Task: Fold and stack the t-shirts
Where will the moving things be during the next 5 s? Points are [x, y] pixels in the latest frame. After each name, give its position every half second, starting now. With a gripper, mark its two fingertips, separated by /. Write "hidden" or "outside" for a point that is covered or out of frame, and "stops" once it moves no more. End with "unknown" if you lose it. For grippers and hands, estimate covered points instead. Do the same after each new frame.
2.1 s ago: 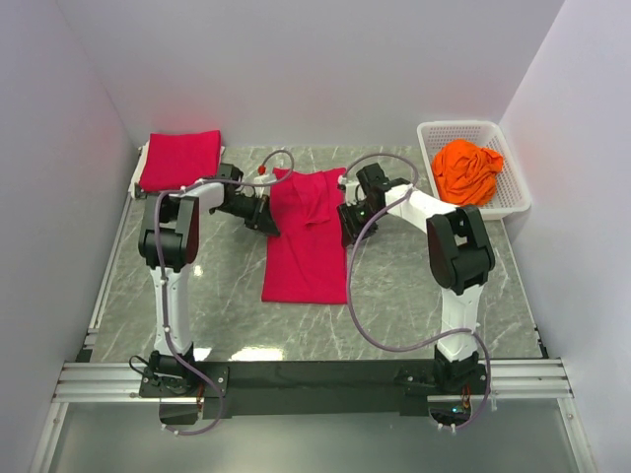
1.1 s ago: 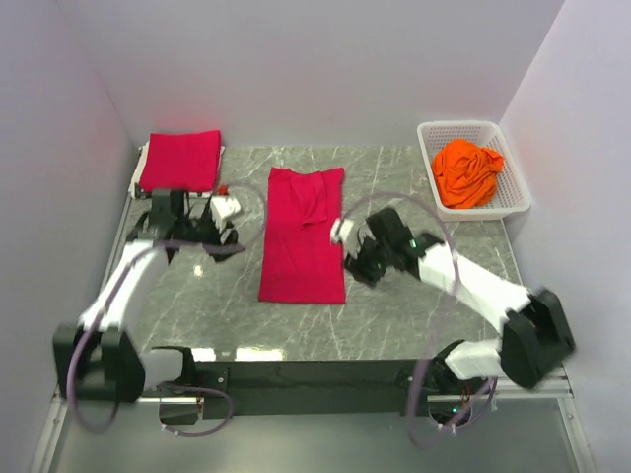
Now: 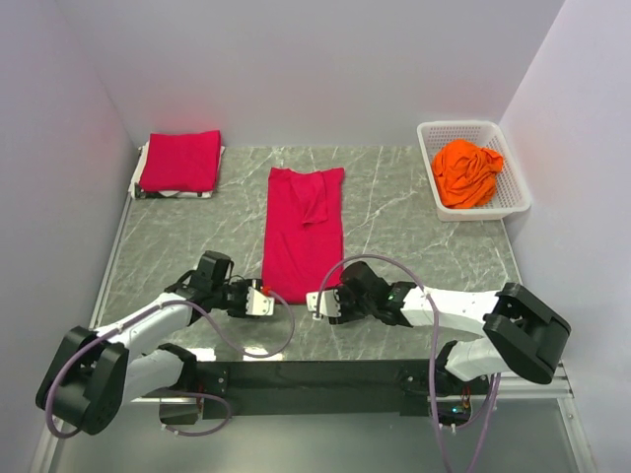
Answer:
red t-shirt: [303, 236] [302, 241] [300, 256] [297, 271] [299, 261] [295, 249] [295, 246] [295, 248] [296, 251] [295, 268] [295, 269]
robot's left gripper: [263, 292]/[261, 307] [264, 293]/[263, 296] [263, 302]/[263, 302] [254, 327]/[254, 327] [255, 283]/[255, 283] [258, 213]/[258, 213] [268, 212]/[269, 216] [258, 203]/[263, 214] [269, 240]/[272, 245] [260, 263]/[263, 270] [283, 209]/[284, 221]
robot's right gripper: [341, 309]/[339, 296] [339, 299]/[339, 299] [342, 303]/[342, 303] [347, 320]/[347, 320] [346, 275]/[346, 275] [335, 213]/[335, 213] [335, 222]/[335, 219] [326, 183]/[331, 174] [318, 224]/[322, 221] [318, 246]/[322, 242] [313, 208]/[316, 206]

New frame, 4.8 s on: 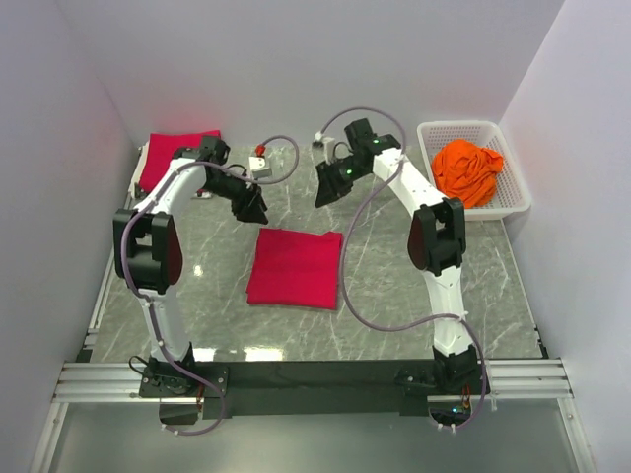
red t-shirt: [295, 269] [295, 269] [295, 269] [295, 269] [295, 265] [295, 261] [295, 259] stops
robot's left gripper: [268, 211]/[269, 222] [301, 215]/[301, 227] [300, 227]/[299, 238] [299, 237]/[299, 240] [302, 228]/[302, 228] [299, 221]/[299, 225] [278, 174]/[282, 180] [288, 221]/[291, 220] [284, 220]/[287, 217] [283, 242]/[285, 238] [271, 250]/[274, 247]
robot's right gripper: [315, 208]/[319, 205] [304, 227]/[307, 227] [301, 229]/[304, 229] [297, 239]/[299, 239] [298, 241]/[299, 241] [315, 223]/[322, 220] [327, 199]/[333, 198] [307, 235]/[311, 236] [321, 215]/[326, 216] [305, 256]/[309, 258] [311, 259]/[314, 260]

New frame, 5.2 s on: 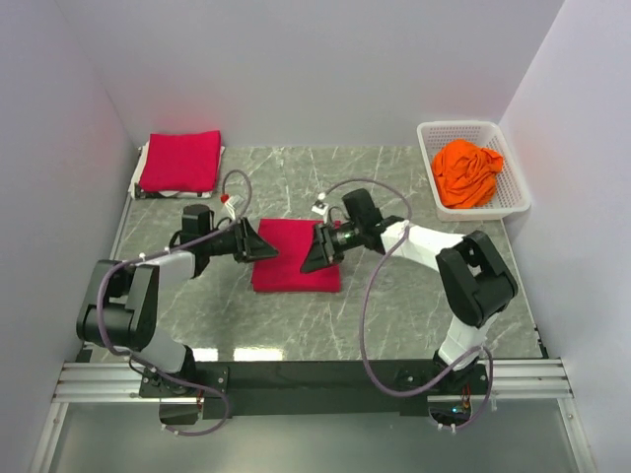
robot's left gripper: [276, 255]/[278, 253] [279, 284]/[282, 280] [270, 252]/[272, 251] [276, 226]/[278, 223] [253, 212]/[258, 207] [179, 222]/[190, 204] [175, 237]/[187, 217] [179, 240]/[191, 222] [225, 258]/[236, 240] [248, 260]/[259, 239] [266, 247]/[274, 230]
robot's right gripper: [301, 270]/[304, 270] [303, 291]/[306, 292] [319, 255]/[321, 256] [316, 228]/[318, 230] [333, 202]/[335, 203] [261, 268]/[267, 259] [259, 294]/[263, 284] [264, 288]/[264, 288] [268, 264]/[268, 264] [264, 265]/[264, 265] [261, 263]/[261, 263]

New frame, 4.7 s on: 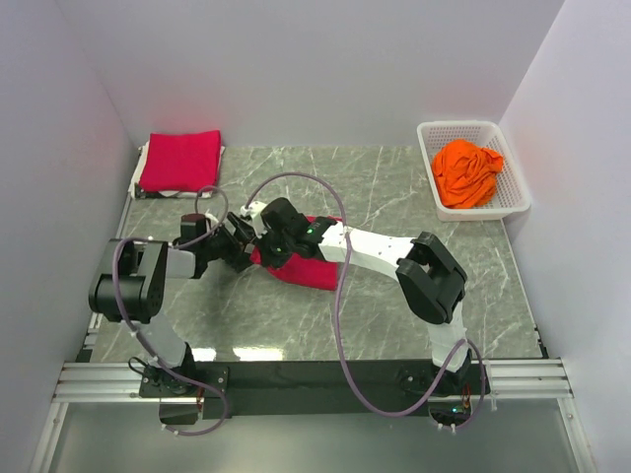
red t-shirt: [298, 251] [297, 251] [295, 249] [262, 208] [232, 169] [218, 156] [213, 151] [212, 149] [210, 144] [207, 139] [201, 139]
robot's left gripper: [258, 257]/[268, 237] [269, 242]/[276, 228] [273, 229]/[274, 228] [254, 188]/[254, 188] [226, 140]/[226, 140] [214, 128]/[214, 128] [210, 122]/[210, 122] [212, 119]/[212, 119] [212, 116]/[212, 116] [208, 106]/[208, 106] [202, 109]/[202, 109]
robot's right gripper: [263, 264]/[263, 264] [261, 263]/[261, 263] [261, 261]/[261, 261] [284, 237]/[306, 225] [295, 236]/[316, 223] [294, 236]/[316, 224] [294, 239]/[315, 227] [294, 240]/[315, 228] stops

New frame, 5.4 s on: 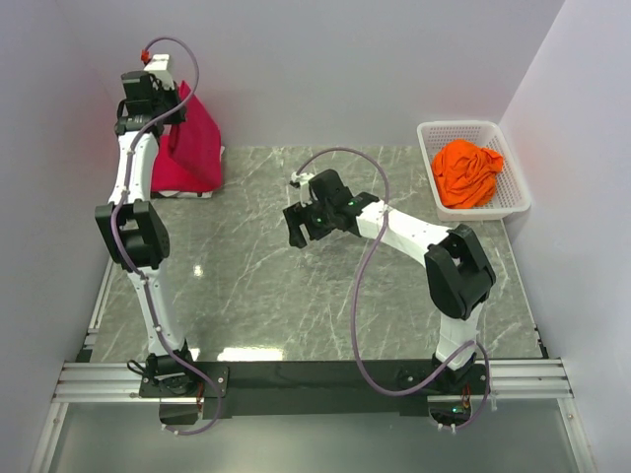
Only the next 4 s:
red t-shirt: [193, 141] [182, 157] [181, 159] stops
robot's left gripper: [185, 109]/[185, 109] [171, 126]/[171, 126] [164, 129]/[164, 129] [149, 136]/[160, 139] [114, 133]/[134, 135] [135, 134]/[147, 134] [136, 158]/[146, 157] [114, 152]/[144, 150] [122, 115]/[159, 119]
robot's right gripper: [291, 243]/[311, 231] [290, 247]/[310, 236] [287, 249]/[307, 237] [287, 250]/[307, 239] [288, 251]/[307, 240] [289, 253]/[308, 242] [289, 253]/[309, 242] [298, 243]/[321, 229] [358, 208]/[387, 200]

